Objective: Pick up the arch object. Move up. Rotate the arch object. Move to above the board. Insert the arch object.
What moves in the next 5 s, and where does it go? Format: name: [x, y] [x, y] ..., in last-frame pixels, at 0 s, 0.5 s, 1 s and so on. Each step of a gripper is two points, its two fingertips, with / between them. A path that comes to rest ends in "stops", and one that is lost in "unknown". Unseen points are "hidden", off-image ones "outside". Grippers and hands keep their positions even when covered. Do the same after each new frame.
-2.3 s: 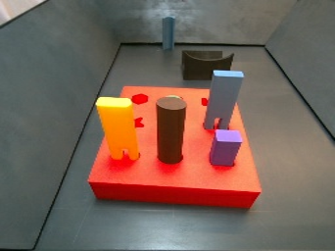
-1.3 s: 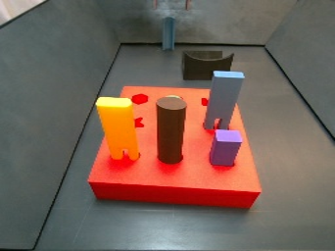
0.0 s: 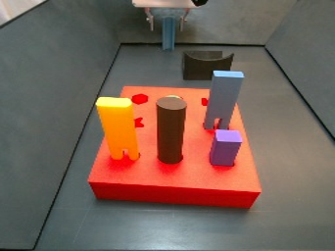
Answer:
blue arch peg: [168, 34] [166, 32] [165, 30] [165, 25] [164, 13] [158, 7] [152, 3] [147, 0] stops
gripper: [180, 30]/[155, 30] [173, 29]/[162, 29] [173, 27]/[161, 27] [172, 22]/[161, 22] [173, 8]/[160, 8] outside outside outside outside outside outside

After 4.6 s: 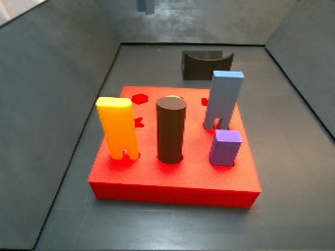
blue arch peg: [145, 0] [144, 0] [144, 0] [144, 0] [144, 0] [145, 0] [145, 0] [146, 0] [143, 0] [145, 22] [146, 43]
gripper: outside outside outside outside outside outside outside outside outside [139, 21]/[155, 21] [141, 42]/[155, 42]

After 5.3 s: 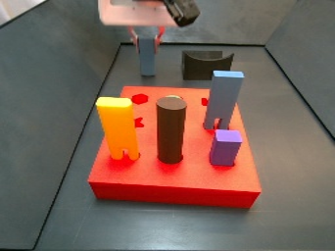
gripper: [141, 52]/[156, 52] [134, 49]/[165, 49] [131, 27]/[165, 27] [131, 30]/[163, 26] [133, 32]/[161, 25] [137, 34]/[156, 24] [143, 35]/[151, 23] [149, 35]/[146, 23] [155, 34]/[140, 24] [160, 33]/[136, 25] [163, 31]/[132, 26]

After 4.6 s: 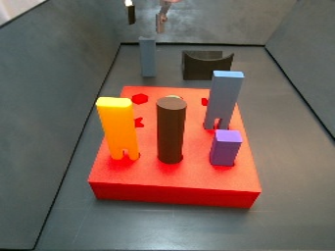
blue arch peg: [148, 57] [148, 57] [148, 57] [147, 57] [146, 57] [148, 38] [151, 18] hidden hidden hidden hidden
gripper: [161, 32]/[135, 25] [163, 30]/[132, 27] [164, 29]/[130, 28] [163, 42]/[130, 42] [157, 57]/[138, 57] [158, 44]/[144, 44] [161, 18]/[145, 19] outside outside outside outside

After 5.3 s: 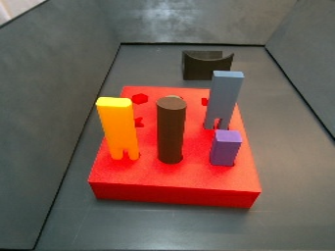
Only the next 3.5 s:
blue arch peg: hidden hidden [186, 5] [202, 33] [211, 63] [216, 78] [213, 85] [209, 93]
red board with holes: [175, 143] [175, 143] [175, 143] [175, 143] [175, 143] [174, 143] [171, 144] [167, 145]
yellow two-pronged peg: [119, 128] [119, 128] [119, 128] [119, 128] [119, 128] [118, 128] [115, 129] [109, 132]
brown cylinder peg: [171, 130] [171, 130] [171, 130] [171, 130] [171, 130] [170, 130] [167, 130] [163, 132]
blue two-pronged peg: [222, 100] [222, 100] [222, 100] [222, 100] [222, 100] [221, 100] [218, 99] [214, 101]
purple rectangular peg: [226, 148] [226, 148] [226, 148] [226, 148] [226, 148] [225, 147] [222, 147] [218, 149]
gripper: outside outside outside [216, 30]/[192, 29] [222, 64]/[200, 63] [231, 81]/[210, 80] [221, 87]/[200, 86] [219, 103]/[200, 102]

